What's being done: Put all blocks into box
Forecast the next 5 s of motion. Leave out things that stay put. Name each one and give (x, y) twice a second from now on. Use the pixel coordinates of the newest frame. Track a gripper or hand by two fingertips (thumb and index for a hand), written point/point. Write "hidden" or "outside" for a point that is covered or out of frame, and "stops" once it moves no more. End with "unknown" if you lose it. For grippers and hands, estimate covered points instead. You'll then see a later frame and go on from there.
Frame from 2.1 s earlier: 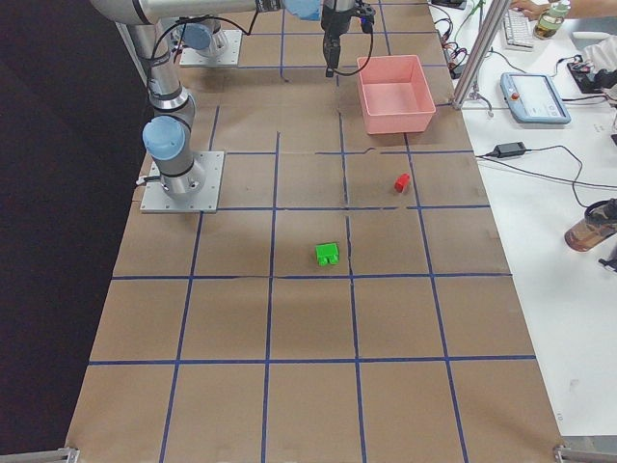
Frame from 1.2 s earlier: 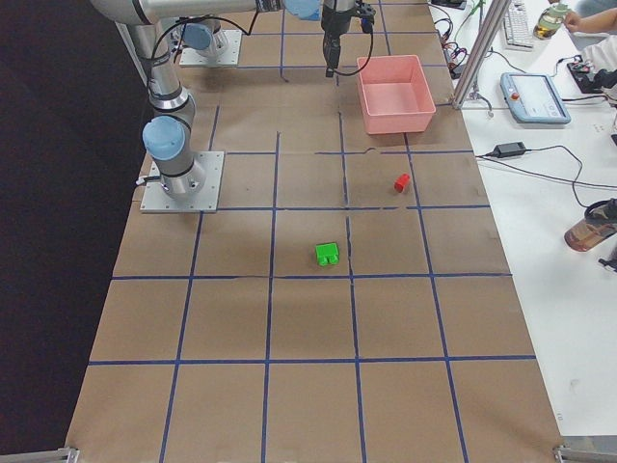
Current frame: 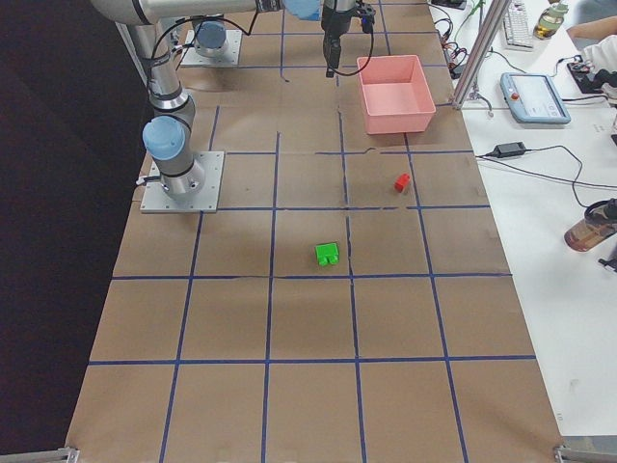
green block: (327, 254) (327, 254) (327, 254) (327, 254) (327, 254) (327, 254) (327, 254) (327, 254) (328, 254) (334, 243) (341, 232)
blue block: hidden hidden hidden hidden (314, 12) (340, 11) (366, 13) (379, 36) (388, 57) (387, 67) (385, 77)
robot's left gripper: outside outside (320, 6)/(315, 14) (316, 13)/(311, 21) (317, 13)/(315, 17) (344, 6)/(341, 10) (371, 13)/(368, 18) (390, 38)/(389, 43) (393, 52)/(393, 58) (394, 33)/(395, 45) (393, 10)/(393, 21)
robot's right gripper: (328, 59)/(329, 78) (328, 60)/(330, 78) (335, 73)/(338, 93) (338, 125)/(345, 150) (345, 195)/(355, 223) (346, 227)/(356, 254) (333, 240)/(339, 266) (327, 243)/(332, 268) (324, 245)/(329, 269) (322, 251)/(326, 268) (330, 239)/(335, 257)

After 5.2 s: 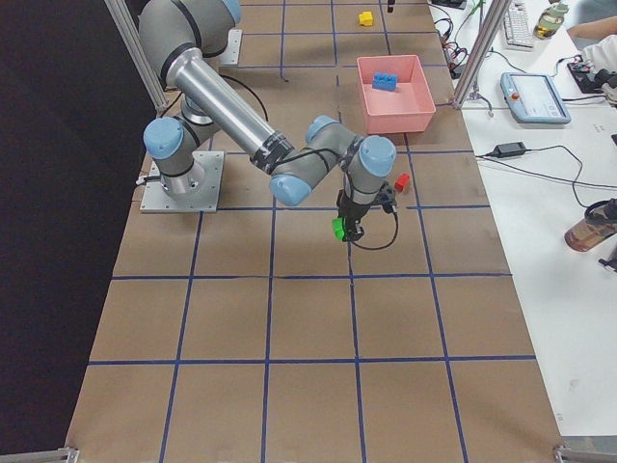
green block: (343, 228) (361, 170) (380, 112) (388, 90) (390, 94) (389, 102) (386, 110) hidden hidden hidden (386, 112)
yellow block: (365, 18) hidden hidden hidden (365, 18) (367, 14) (370, 9) (379, 16) (390, 26) (396, 43) (388, 75)
person's hand: outside outside outside outside (582, 7)/(580, 2) (577, 13)/(573, 10) (570, 21)/(564, 21) (570, 26)/(563, 25) (572, 29)/(565, 28) stops
robot's left gripper: (390, 3)/(390, 14) (380, 5)/(373, 13) (373, 10)/(358, 14) (374, 12)/(358, 17) (373, 19)/(359, 23) (373, 21)/(362, 24) (375, 16)/(365, 19) (377, 13)/(369, 17) (388, 17)/(383, 23) (394, 44)/(392, 51) (390, 66)/(387, 74)
robot's right gripper: (341, 222)/(346, 239) (368, 156)/(372, 172) (380, 98)/(381, 112) (392, 86)/(392, 98) (389, 92)/(390, 103) (391, 79)/(391, 97) (400, 80)/(401, 99) (404, 107)/(415, 126) (404, 141)/(424, 157) (401, 166)/(422, 180) (396, 173)/(415, 187)

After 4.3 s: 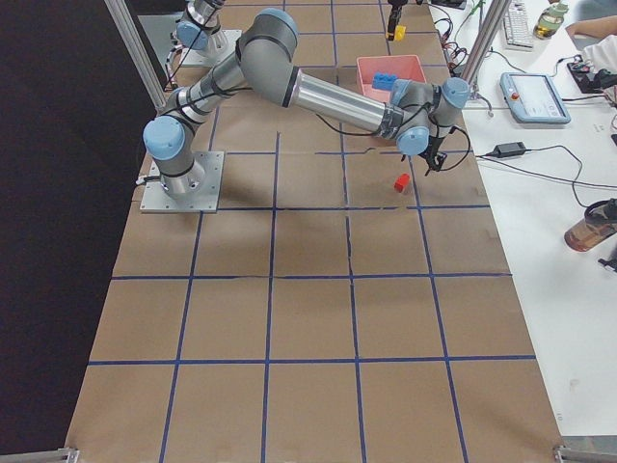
red block: (402, 182) (402, 182) (404, 180) (410, 172) (414, 156) (407, 110) (391, 85) (397, 93) (402, 100) stops
yellow block: (398, 33) (390, 64) (383, 89) (376, 92) (371, 95) stops
robot's left gripper: (394, 33)/(391, 40) (393, 61)/(391, 69) (388, 61)/(384, 75) (378, 28)/(375, 41) (363, 3)/(360, 15) outside outside outside outside stops
robot's right gripper: (404, 160)/(426, 174) (396, 172)/(416, 186) (398, 176)/(412, 186) (404, 177)/(412, 182) (416, 154)/(423, 160) (409, 106)/(414, 112) (392, 83)/(395, 90) (392, 80)/(397, 94) (394, 74)/(401, 92) (373, 69)/(380, 88) (339, 62)/(343, 81)

